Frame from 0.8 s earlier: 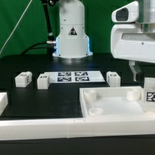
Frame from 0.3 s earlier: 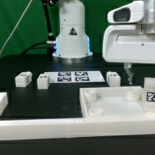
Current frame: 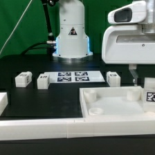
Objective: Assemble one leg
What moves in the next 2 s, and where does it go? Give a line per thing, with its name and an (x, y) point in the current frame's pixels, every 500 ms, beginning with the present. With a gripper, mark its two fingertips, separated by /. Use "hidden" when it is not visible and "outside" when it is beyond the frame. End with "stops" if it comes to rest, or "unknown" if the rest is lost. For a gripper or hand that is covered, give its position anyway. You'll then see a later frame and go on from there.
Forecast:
gripper: (140, 85)/outside (146, 85)/outside (146, 84)/outside (148, 83)/outside (151, 83)/(153, 87)

